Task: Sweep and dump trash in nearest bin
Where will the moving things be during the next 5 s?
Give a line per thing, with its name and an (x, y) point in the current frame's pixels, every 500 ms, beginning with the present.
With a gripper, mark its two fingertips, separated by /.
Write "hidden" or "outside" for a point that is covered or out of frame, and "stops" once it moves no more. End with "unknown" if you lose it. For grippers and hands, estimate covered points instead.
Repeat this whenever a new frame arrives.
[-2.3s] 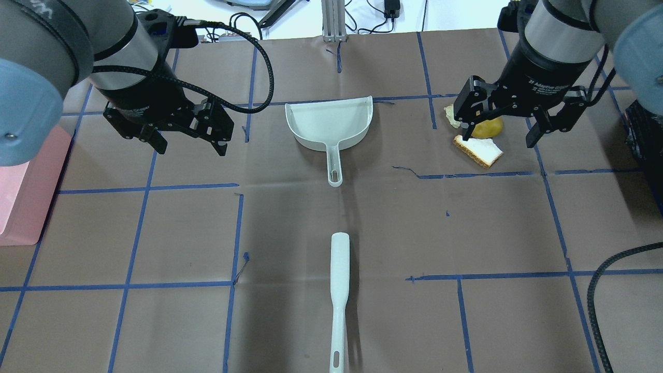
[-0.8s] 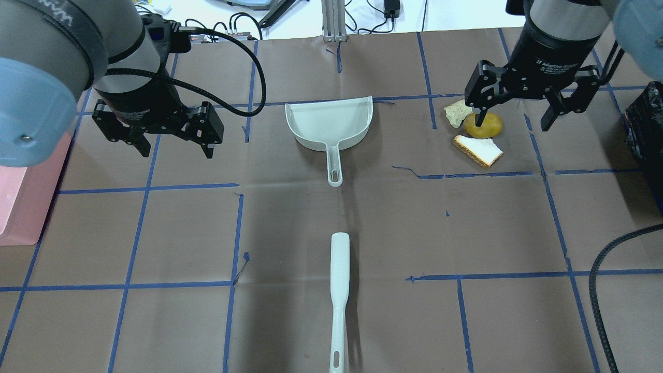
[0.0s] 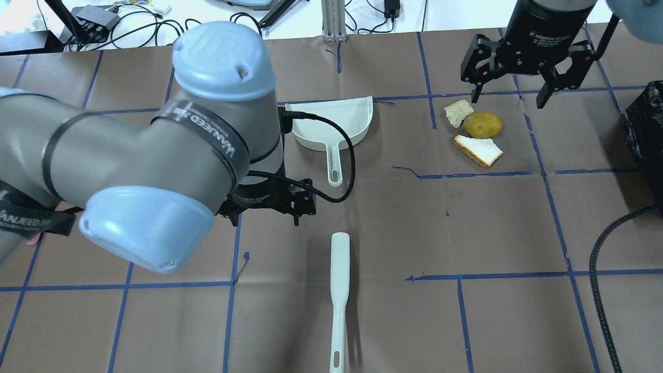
white hand brush: (340, 298) (340, 298) (340, 298) (340, 298) (340, 298) (340, 298) (340, 298) (340, 298) (329, 289) (316, 278) (301, 264)
robot's left gripper: (240, 223)/(295, 222) (276, 278)/(328, 273) (310, 301)/(359, 300) (314, 323)/(362, 322) (315, 335)/(361, 335) (318, 338)/(362, 339) (315, 343)/(357, 344) (322, 343)/(353, 344) (332, 343)/(345, 343) (325, 342)/(339, 342) (296, 310)/(310, 309)

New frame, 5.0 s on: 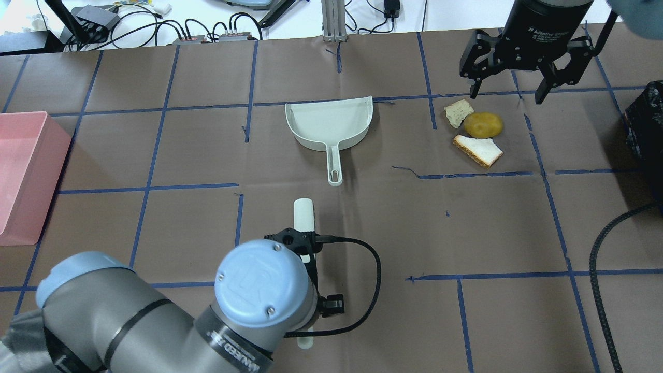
white hand brush: (305, 267) (257, 219) (222, 181) (210, 168) (211, 172) stops
robot's left gripper: (300, 314)/(314, 313) (246, 260)/(261, 259) (201, 222)/(215, 221) (193, 209)/(208, 209) (194, 214)/(209, 213) stops
robot's right gripper: (474, 95)/(533, 101) (470, 94)/(529, 100) (463, 90)/(520, 97) (434, 92)/(488, 96) (394, 104)/(445, 104) (348, 118)/(395, 115) (321, 137)/(364, 132) (317, 143)/(356, 139) (315, 150)/(353, 147) (312, 153)/(349, 151) (312, 158)/(349, 157)

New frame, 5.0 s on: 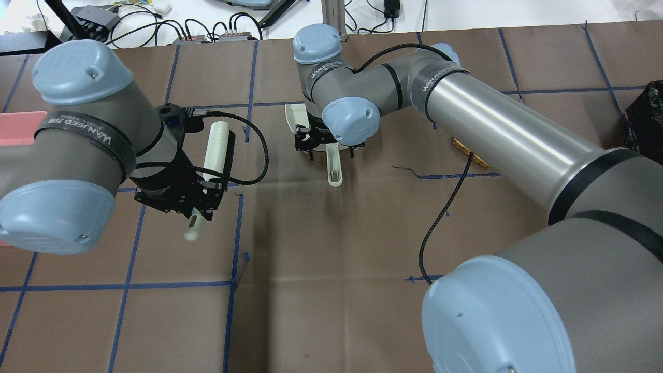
white hand brush: (212, 175) (212, 175) (212, 175) (212, 175) (212, 175) (212, 176) (212, 177) (212, 178) (213, 179) (218, 180) (249, 173)
pale green dustpan: (330, 126) (330, 126) (330, 126) (330, 123) (330, 115) (342, 105) (362, 93) (381, 81) (413, 74) (489, 69) (542, 78)
robot's left gripper: (195, 216)/(209, 216) (195, 216)/(209, 216) (195, 216)/(209, 216) (195, 216)/(209, 216) (195, 216)/(209, 216) (195, 217)/(209, 216) (195, 217)/(210, 217) (195, 219)/(209, 218) (196, 219)/(210, 218) (204, 220)/(218, 218) (234, 217)/(248, 215)
robot's right gripper: (313, 158)/(349, 157) (314, 156)/(348, 154) (317, 158)/(346, 156) (326, 160)/(341, 159) (328, 153)/(341, 152) (327, 137)/(341, 137) (344, 125)/(358, 124) (392, 109)/(407, 108) (459, 94)/(474, 89) (536, 86)/(546, 77) (615, 88)/(617, 77)

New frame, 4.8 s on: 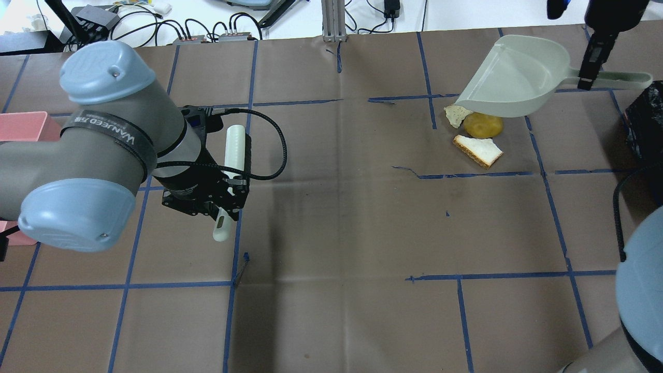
white hand brush: (233, 177) (279, 164) (347, 142) (407, 125) (439, 120) (450, 118) (449, 119) (452, 124) (469, 129) (507, 131) (541, 132)
pale green dustpan: (523, 77) (578, 79) (579, 88) (570, 100) (568, 108) (565, 115) (555, 121) (548, 120) stops
white bread slice: (478, 151) (478, 151) (478, 151) (478, 151) (478, 151) (480, 151) (481, 151) (482, 151) hidden hidden (521, 146)
yellow potato: (483, 125) (483, 125) (483, 125) (483, 125) (483, 125) (484, 125) (485, 125) hidden hidden hidden (540, 137)
robot's left gripper: (222, 218)/(235, 216) (265, 206)/(279, 205) (339, 180)/(352, 180) (392, 159)/(405, 160) (425, 157)/(437, 157) (436, 154)/(447, 154) (441, 157)/(452, 157) (444, 164)/(455, 165) (464, 171)/(475, 171) (505, 176)/(517, 175) (559, 179)/(573, 176)
robot's right gripper: (585, 88)/(590, 78) (656, 78)/(656, 66) (652, 77)/(649, 64) (640, 87)/(635, 75) (640, 94)/(635, 83) (631, 105)/(627, 94) (617, 110)/(613, 99) (607, 108)/(604, 97) (603, 112)/(599, 101) stops

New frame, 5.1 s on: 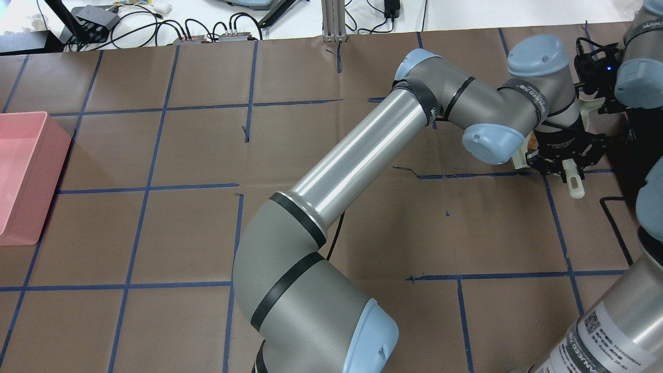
white hand brush: (547, 132) (552, 127) (528, 131) (500, 137) (486, 147) (489, 151) (507, 145) (528, 137) (511, 132) (480, 122) (443, 132)
pale green dustpan: (545, 120) (545, 120) (543, 120) (542, 120) (538, 120) (538, 120) (538, 120) (538, 120) (533, 120) (526, 121) (525, 117)
white bread slice: (521, 146) (521, 145) hidden hidden hidden hidden hidden hidden hidden (526, 120) (529, 115)
yellow potato: (540, 137) (542, 133) (544, 135) (546, 137) (547, 140) (548, 139) hidden hidden (555, 120) (550, 115) (549, 108)
robot's left gripper: (565, 179)/(579, 176) (573, 173)/(587, 170) (546, 169)/(560, 166) (506, 187)/(518, 185) (494, 192)/(505, 189) (511, 192)/(522, 188) (550, 184)/(562, 179) (554, 181)/(567, 176) (518, 185)/(532, 183) (486, 166)/(500, 165) (445, 172)/(460, 172)
robot's right gripper: (603, 112)/(599, 101) (604, 111)/(600, 101) (601, 111)/(597, 101) (596, 113)/(593, 102) (596, 113)/(592, 103) (595, 115)/(592, 104) (595, 116)/(591, 105) (595, 116)/(591, 105) (590, 114)/(587, 103) (582, 116)/(579, 105) (580, 114)/(577, 103)

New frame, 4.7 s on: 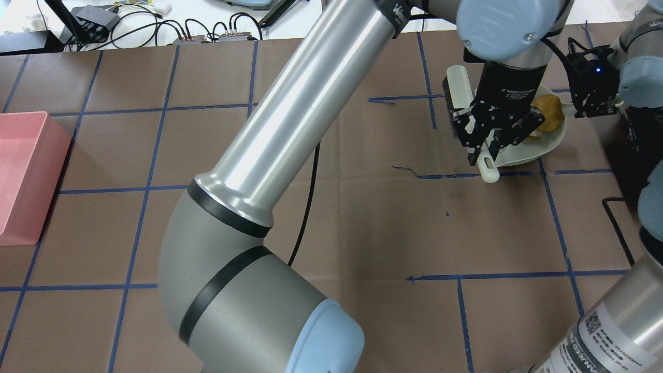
white hand brush: (468, 118) (429, 140) (389, 195) (350, 259) (338, 289) (338, 304) (340, 313) stops
pale green dustpan: (523, 121) (526, 114) (534, 104) (548, 99) (579, 106) (624, 112) (661, 116) hidden hidden hidden hidden
white bread slice: (526, 120) (530, 112) (539, 102) (554, 96) (583, 102) hidden hidden hidden hidden hidden hidden
small bread chunk: hidden (508, 94) (515, 85) (527, 77) (555, 83) (608, 88) (653, 92) hidden hidden hidden hidden
yellow potato: (547, 113) (551, 105) (561, 96) (579, 88) (613, 94) hidden hidden hidden hidden hidden hidden
robot's left gripper: (471, 163)/(486, 163) (430, 183)/(445, 183) (384, 241)/(399, 241) (340, 302)/(354, 302) (326, 334)/(340, 334) (331, 357)/(344, 357) (335, 365)/(348, 365) (330, 362)/(344, 362) (330, 362)/(343, 362) (322, 357)/(343, 357) (311, 320)/(357, 321)
robot's right gripper: (579, 116)/(576, 105) (584, 111)/(581, 99) (598, 102)/(594, 90) (620, 94)/(615, 81) (653, 101)/(648, 87) outside outside outside outside outside outside

